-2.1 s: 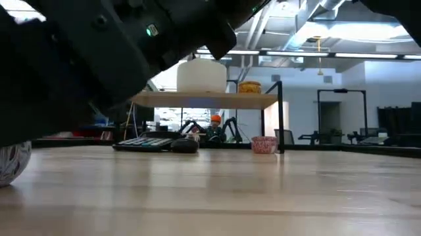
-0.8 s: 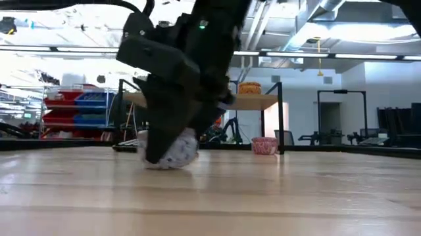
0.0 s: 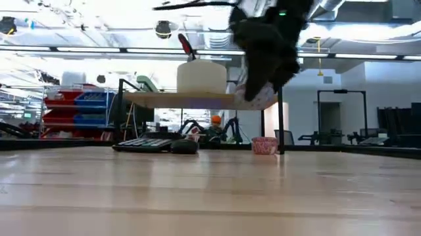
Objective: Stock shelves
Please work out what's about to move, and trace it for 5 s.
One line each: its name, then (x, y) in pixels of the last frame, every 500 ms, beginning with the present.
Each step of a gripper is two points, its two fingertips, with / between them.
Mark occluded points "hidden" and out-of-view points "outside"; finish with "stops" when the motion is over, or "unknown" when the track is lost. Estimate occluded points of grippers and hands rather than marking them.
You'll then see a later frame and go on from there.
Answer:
white patterned cupcake liners: (255, 93) (246, 117) (237, 140) (236, 145) stops
black robot gripper: (249, 101)/(274, 96) (237, 118)/(263, 116) (225, 134)/(252, 137) (217, 128)/(245, 133) (225, 138)/(249, 141) (226, 151)/(237, 147) (220, 134)/(229, 132) outside outside outside outside

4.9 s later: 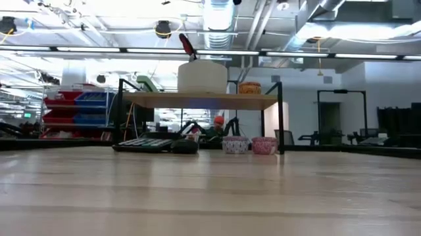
red and black scissors: (193, 58) (193, 58) (193, 58) (193, 58) (193, 58) (195, 58) (195, 55) (194, 31) (196, 5) hidden hidden
black robot gripper: outside (187, 18)/(200, 25) (176, 42)/(193, 44) (176, 51)/(191, 52) (180, 52)/(190, 54) (184, 53)/(191, 56) (185, 51)/(191, 55) (185, 33)/(191, 37) outside outside outside

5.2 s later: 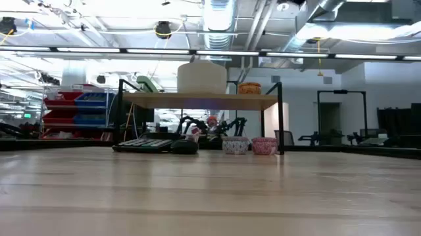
red and black scissors: hidden (326, 50) (359, 95) (394, 143) (396, 154) (397, 163) stops
black robot gripper: outside (308, 58)/(317, 52) (340, 101)/(349, 94) (374, 146)/(383, 138) (382, 151)/(395, 146) (385, 151)/(408, 149) outside outside outside outside (188, 58)/(197, 59)

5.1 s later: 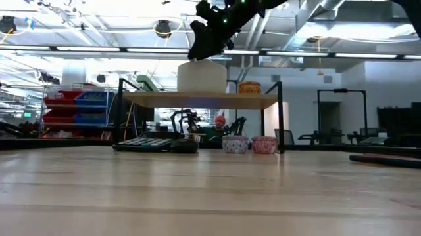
white pen: (187, 72) (184, 70) (182, 67) (183, 51) (188, 26) (231, 15) (274, 14) hidden hidden hidden hidden
white round desk organizer: (202, 77) (195, 77) (188, 78) stops
black robot gripper: (188, 58)/(197, 59) (188, 58)/(194, 58) (187, 57)/(192, 58) outside outside outside (274, 13)/(284, 8) (300, 38)/(310, 33) (343, 80)/(354, 75) (387, 121)/(397, 116) outside

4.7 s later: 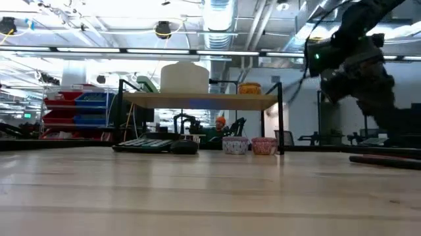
white pen: hidden hidden hidden hidden hidden hidden (403, 174) (372, 167) (370, 168) (376, 168) (399, 168)
black robot gripper: (405, 138)/(414, 133) outside outside outside outside outside (400, 164)/(410, 164) (353, 140)/(375, 138) (320, 104)/(329, 101) (355, 155)/(366, 154) (388, 153)/(398, 152)

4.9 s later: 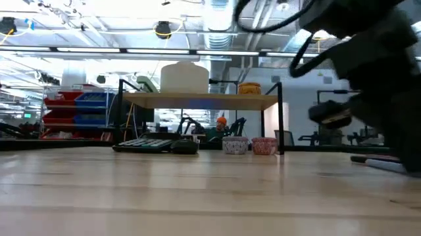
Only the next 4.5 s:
orange cupcake liners: (249, 88) (249, 88) (249, 88) (249, 88) (249, 88) (247, 88) (242, 74) (234, 27) (275, 18) hidden
black robot gripper: (408, 172)/(418, 170) (309, 79)/(316, 79) (246, 26)/(251, 30) (241, 50)/(247, 56) (243, 87)/(253, 84) (241, 91)/(253, 89) (235, 77)/(248, 75) (229, 26)/(235, 38) (276, 2)/(289, 26) outside

